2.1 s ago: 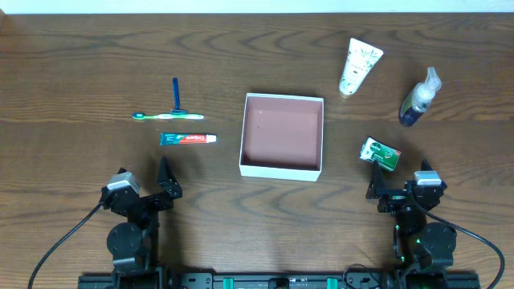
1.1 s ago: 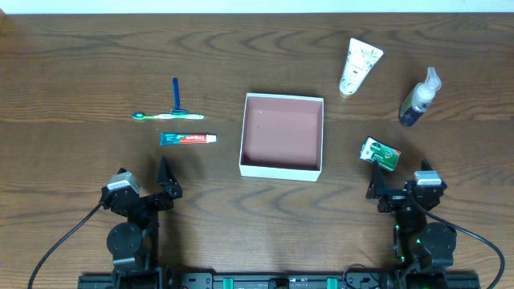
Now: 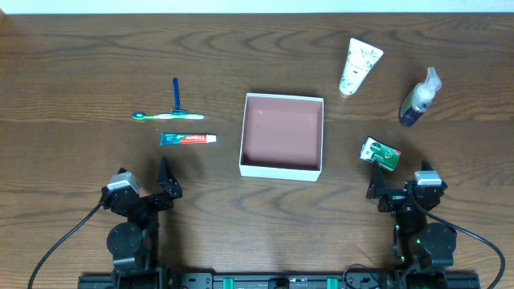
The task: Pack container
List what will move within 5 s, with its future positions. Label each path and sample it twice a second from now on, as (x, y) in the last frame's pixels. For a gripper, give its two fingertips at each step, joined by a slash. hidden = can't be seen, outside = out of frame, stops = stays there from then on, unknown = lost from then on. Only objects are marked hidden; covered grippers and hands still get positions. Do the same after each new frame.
white lotion tube: (359, 67) (359, 67) (359, 67) (359, 67) (359, 67) (359, 67) (358, 67) (355, 66) (351, 63) (337, 57) (306, 74)
robot's right gripper: (377, 162)/(421, 161) (372, 159)/(416, 152) (361, 111)/(404, 99) (357, 61)/(398, 48) (365, 56)/(402, 39) (361, 56)/(382, 45) (358, 49)/(373, 41) (359, 51)/(359, 51) (364, 51)/(364, 51) (344, 44)/(344, 44) (297, 65)/(297, 65)

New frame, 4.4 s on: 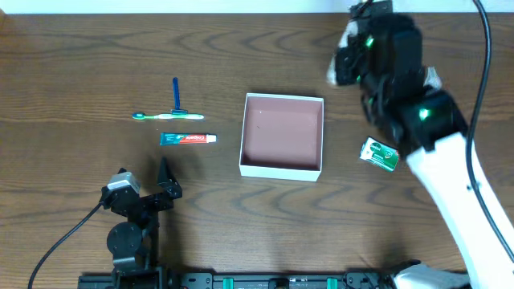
white lotion tube: (344, 54) (312, 71) (280, 88) (260, 99) (258, 101) stops
robot's right gripper: (351, 38)/(351, 38) (306, 63)/(306, 63) (274, 81)/(274, 81) (266, 82)/(266, 82) (265, 83)/(265, 83) (265, 85)/(265, 85) (258, 81)/(270, 83) (247, 76)/(273, 78) (254, 59)/(292, 59) (367, 62)/(413, 77) (395, 78)/(436, 97)

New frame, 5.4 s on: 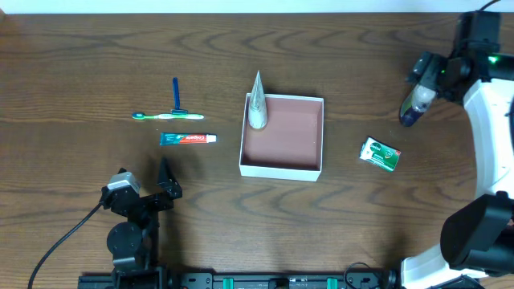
clear pump bottle with blue liquid: (419, 99) (419, 99) (417, 97) (417, 98) (404, 94) (350, 91) (298, 102) (284, 101) (282, 88) hidden (288, 104)
robot's right gripper: (420, 72)/(460, 90) (408, 76)/(443, 84) (416, 79)/(429, 81) (417, 79)/(427, 81) (406, 73)/(415, 74) (352, 44)/(361, 43) (291, 65)/(295, 65) (277, 64)/(281, 63) (270, 46)/(274, 44) (257, 53)/(262, 50) (265, 67)/(269, 65)

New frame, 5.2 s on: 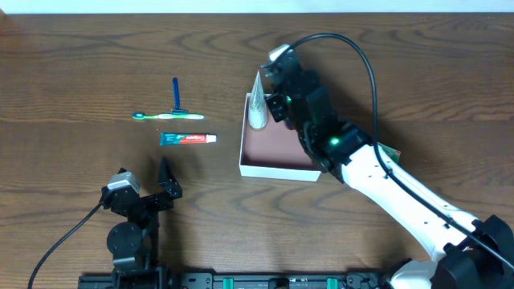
robot's right gripper: (274, 74)/(279, 71) (268, 81)/(272, 79) (265, 81)/(269, 79) (264, 85)/(268, 83) (260, 85)/(274, 78) (260, 80)/(280, 71) (288, 78)/(303, 72) (306, 100)/(306, 100) (304, 112)/(304, 112) (302, 114)/(302, 114) (296, 111)/(296, 111)

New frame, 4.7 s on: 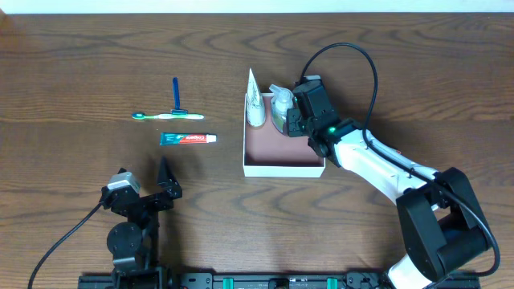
clear pump bottle with blue liquid: (282, 111) (280, 111) (277, 111) (272, 112) stops
robot's right gripper: (299, 112)/(299, 112) (295, 111)/(295, 111) (290, 111)/(290, 111) (286, 107)/(286, 107) (284, 102)/(306, 101) (310, 98)/(340, 98) (377, 134)/(414, 156) (373, 144)/(409, 163) (363, 148)/(398, 163) (360, 148)/(394, 161) (364, 149)/(390, 159)

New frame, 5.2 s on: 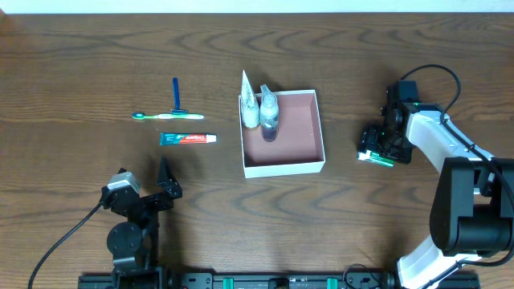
green soap pack: (377, 153) (371, 108) (298, 118) (275, 141) (269, 139) (264, 135) (262, 141) (259, 147) (258, 148) (257, 149) (254, 150)
robot's right gripper: (364, 149)/(391, 157) (358, 105)/(387, 105) (286, 129)/(310, 110) (268, 156)/(284, 131) (263, 149)/(277, 123) (257, 145)/(269, 117) (253, 153)/(262, 124) (256, 160)/(262, 132) (257, 161)/(261, 131) (253, 162)/(256, 132) (252, 165)/(255, 129)

